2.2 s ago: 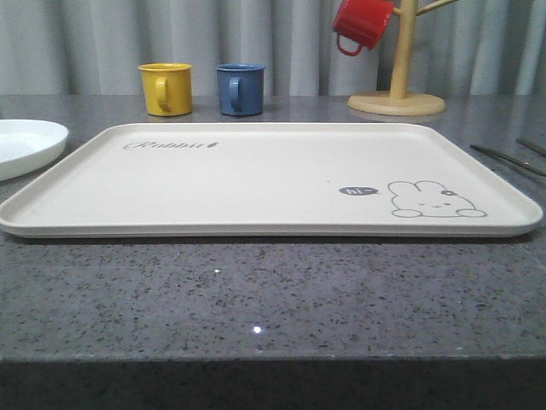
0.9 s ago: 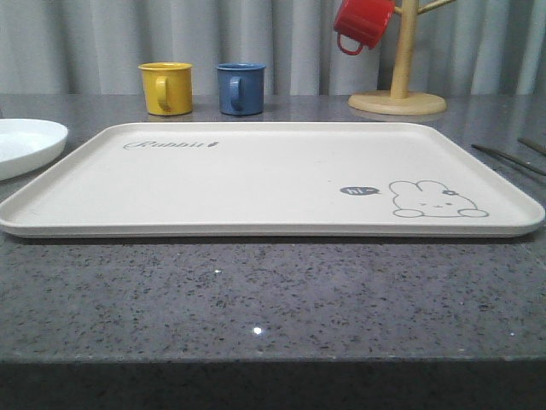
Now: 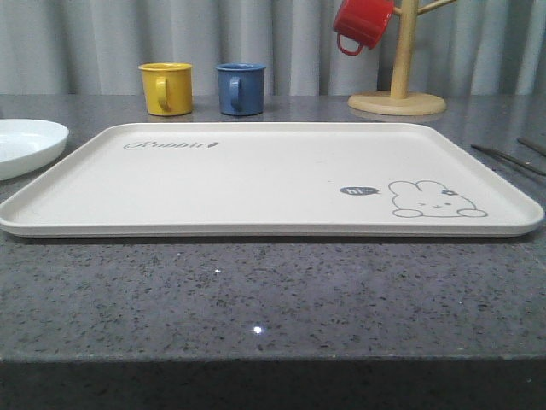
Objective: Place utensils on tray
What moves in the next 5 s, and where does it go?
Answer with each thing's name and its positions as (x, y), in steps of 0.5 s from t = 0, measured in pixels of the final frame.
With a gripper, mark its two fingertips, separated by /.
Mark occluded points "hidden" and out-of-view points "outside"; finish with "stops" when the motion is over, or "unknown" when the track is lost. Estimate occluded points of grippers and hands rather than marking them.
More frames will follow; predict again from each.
white plate: (27, 148) (27, 148) (27, 148) (27, 148) (66, 147) (117, 146) (158, 155) (162, 175) stops
robot's left gripper: outside outside outside outside outside outside (103, 124)/(105, 124) outside outside outside outside

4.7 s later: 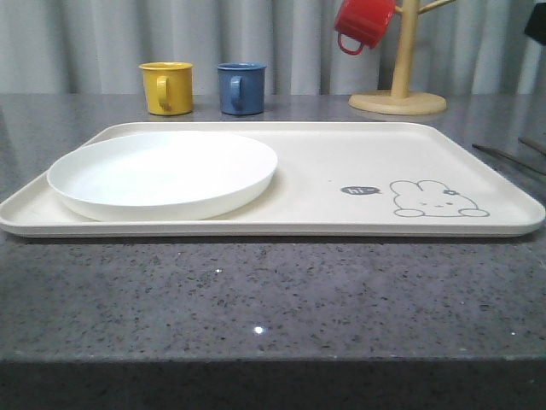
metal fork: (515, 161) (515, 161) (515, 161) (513, 149) (452, 94) (368, 148) (339, 171) (327, 180) stops
robot's right gripper: outside (537, 161)/outside (536, 173)/outside outside (444, 87)/(451, 88) (358, 132)/(366, 134) (323, 161)/(332, 163) (309, 155)/(338, 163) (414, 57)/(449, 54) outside outside

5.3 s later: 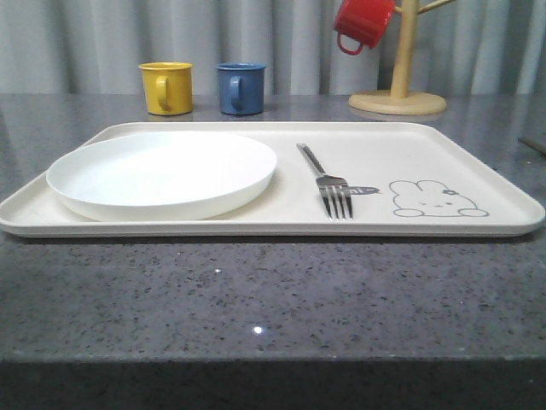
metal chopsticks: (534, 147) (534, 147) (508, 144) (423, 135) (368, 174) stops
robot's right gripper: outside outside outside (434, 134)/(451, 139) (379, 175)/(395, 181) (400, 133)/(437, 142) outside outside outside outside outside

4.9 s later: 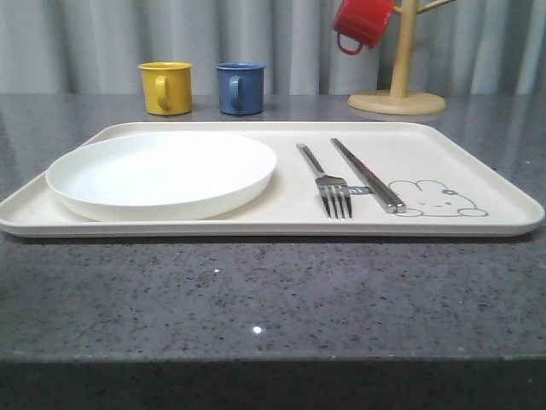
metal spoon: hidden hidden (445, 152) (437, 171) stops
robot's right gripper: outside (507, 100)/(515, 101) (432, 133)/(439, 135) (416, 147)/(437, 153) (427, 99)/(453, 104) outside outside outside outside stops

